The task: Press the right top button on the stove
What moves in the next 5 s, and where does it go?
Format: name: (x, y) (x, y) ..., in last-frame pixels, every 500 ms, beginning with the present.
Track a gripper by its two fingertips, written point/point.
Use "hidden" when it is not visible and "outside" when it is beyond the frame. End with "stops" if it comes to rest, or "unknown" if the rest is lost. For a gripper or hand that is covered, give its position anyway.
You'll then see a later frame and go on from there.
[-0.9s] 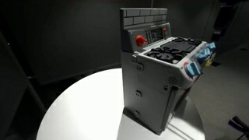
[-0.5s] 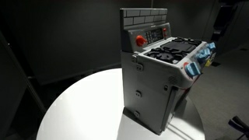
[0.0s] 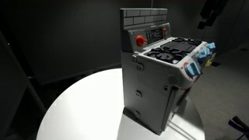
black robot gripper: (200, 28)/(209, 26) (192, 29)/(202, 27) (183, 29)/(194, 28) (175, 30)/(188, 29) (172, 30)/(184, 29) (169, 31)/(181, 30) (167, 31)/(179, 30) (169, 30)/(182, 29) (171, 29)/(184, 27) (181, 28)/(192, 27) (192, 28)/(201, 26)

